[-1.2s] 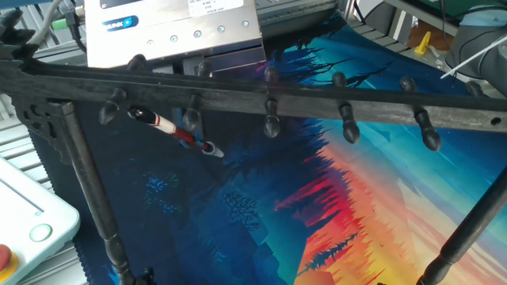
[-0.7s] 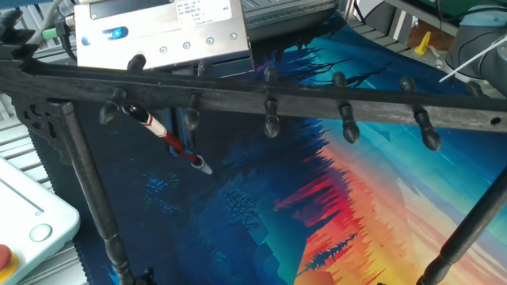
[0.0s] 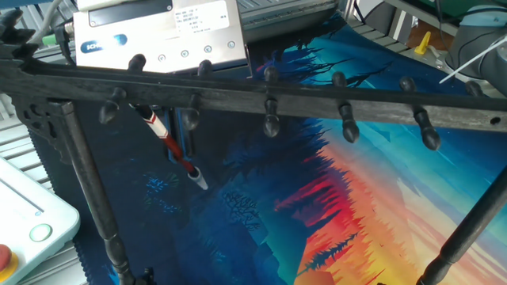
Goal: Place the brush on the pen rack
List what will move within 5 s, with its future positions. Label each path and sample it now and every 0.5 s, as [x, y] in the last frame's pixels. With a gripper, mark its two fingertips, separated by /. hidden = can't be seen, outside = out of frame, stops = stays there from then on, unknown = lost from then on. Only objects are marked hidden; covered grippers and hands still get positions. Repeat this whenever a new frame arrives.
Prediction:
red and white calligraphy brush: [168, 143] [169, 151] [168, 161] [167, 168] [166, 174] [166, 181] [166, 190] [166, 196] [165, 196] [162, 195] [157, 195]
robot gripper: [173, 162]/[190, 158] [175, 172]/[192, 168] [174, 185]/[193, 181] [174, 194]/[191, 190] [173, 201]/[190, 198] [170, 209]/[190, 206] [164, 219]/[192, 215] [161, 219]/[197, 215] [165, 206]/[208, 201] [177, 189]/[222, 183] [177, 164]/[210, 166]

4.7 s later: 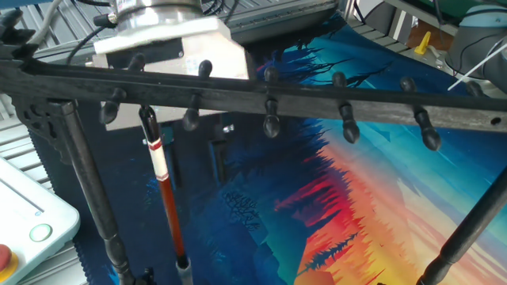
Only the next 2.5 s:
red and white calligraphy brush: [166, 195] [155, 196] [160, 195] [166, 195] [162, 195] [159, 195]
robot gripper: [177, 187]/[219, 183] [176, 151]/[202, 157] [168, 130]/[182, 141] [161, 124]/[167, 139] [168, 128]/[182, 134] [176, 131]/[197, 129]

